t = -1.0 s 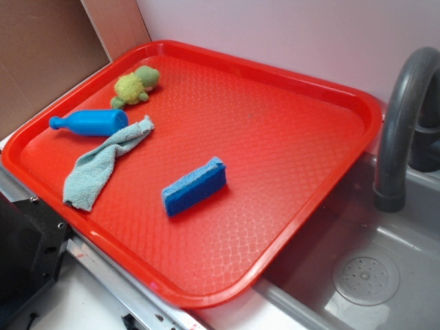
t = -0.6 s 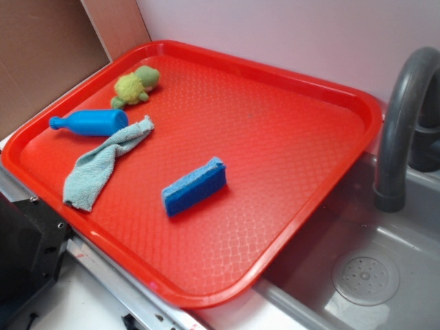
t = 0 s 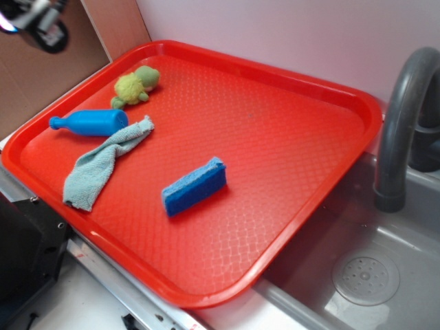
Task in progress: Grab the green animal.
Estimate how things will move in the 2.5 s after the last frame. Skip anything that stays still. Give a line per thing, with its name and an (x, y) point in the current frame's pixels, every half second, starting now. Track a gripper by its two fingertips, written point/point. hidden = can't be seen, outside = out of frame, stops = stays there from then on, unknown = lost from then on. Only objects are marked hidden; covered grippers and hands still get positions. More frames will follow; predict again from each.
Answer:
green plush turtle: (135, 87) (135, 87) (135, 87) (136, 87) (128, 75) (105, 34)
robot's right gripper: (28, 25)/(64, 38) (74, 51)/(111, 64) (109, 75)/(143, 88) (127, 87)/(153, 97) (128, 86)/(149, 93) (108, 34)/(133, 38)

